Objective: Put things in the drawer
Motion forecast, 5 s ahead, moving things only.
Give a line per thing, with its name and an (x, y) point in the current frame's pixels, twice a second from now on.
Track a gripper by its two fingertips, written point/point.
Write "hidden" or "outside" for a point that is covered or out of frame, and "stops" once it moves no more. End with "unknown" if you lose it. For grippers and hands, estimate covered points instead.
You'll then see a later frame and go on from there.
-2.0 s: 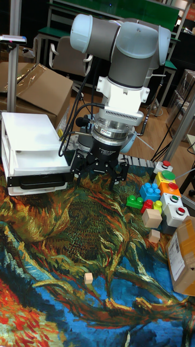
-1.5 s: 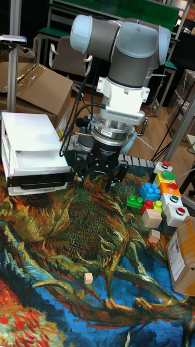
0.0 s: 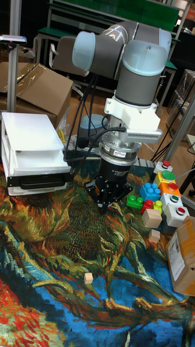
black two-finger gripper: (102, 213)/(105, 214) (101, 217)/(104, 218) (99, 224)/(104, 225) (89, 249)/(103, 247) (88, 257)/(104, 255) (86, 267)/(104, 265) (85, 271)/(104, 269) (84, 272)/(102, 272) (83, 273)/(101, 273) (84, 274)/(102, 274) (84, 275)/(102, 274)

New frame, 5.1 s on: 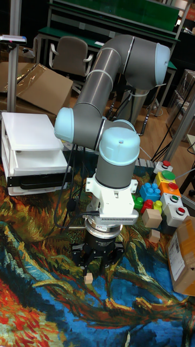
small wooden cube: (88, 278) (88, 278) (89, 278) (90, 277) (91, 271) (93, 263) (92, 259) (87, 235) (82, 212) (78, 197) (72, 186)
black two-finger gripper: (84, 275)/(102, 274) (81, 278)/(98, 277) (83, 280)/(97, 278) (84, 281)/(96, 280) (86, 276)/(97, 275) (88, 268)/(98, 266) (87, 263)/(98, 262) (83, 239)/(93, 238) (78, 215)/(88, 214) (74, 200)/(85, 199) (68, 188)/(78, 189)

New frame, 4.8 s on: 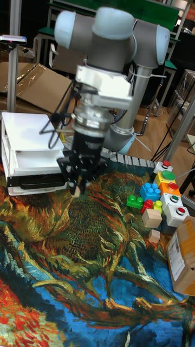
small wooden cube: (76, 192) (66, 176) (60, 170) (54, 164) (49, 162) (45, 164) (41, 166) hidden hidden hidden hidden
black two-finger gripper: (73, 195)/(83, 194) (62, 179)/(72, 181) (56, 173)/(66, 174) (50, 167)/(59, 167) (45, 164)/(54, 164) (41, 166)/(50, 166) (37, 167)/(46, 167) (37, 165)/(49, 164) (37, 162)/(53, 161) (41, 161)/(55, 160) (50, 164)/(55, 164)

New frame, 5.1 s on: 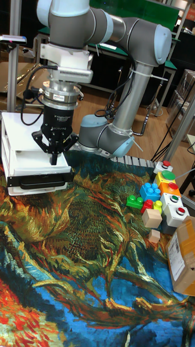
white drawer with black handle: (40, 168) (40, 168) (40, 168) (40, 168) (40, 165) (39, 162) (39, 160) (39, 160) (39, 160) (39, 160) (38, 158)
black two-finger gripper: (52, 165)/(55, 165) (52, 170)/(55, 170) (52, 175)/(55, 175) (53, 177)/(55, 177) (52, 171)/(55, 171) (51, 164)/(54, 164) (51, 160)/(54, 160) (52, 163)/(55, 163) (54, 165)/(56, 165) (52, 167)/(55, 167) (50, 165)/(53, 165)

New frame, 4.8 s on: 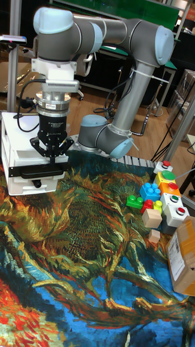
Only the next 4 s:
white drawer with black handle: (39, 160) (37, 155) (35, 150) stops
black two-finger gripper: (51, 167)/(54, 167) (49, 161)/(51, 161) (47, 155)/(49, 155) (49, 159)/(52, 159) (51, 163)/(54, 163) (54, 167)/(57, 168) (63, 190)/(66, 191) (72, 213)/(75, 214) (77, 227)/(80, 227)

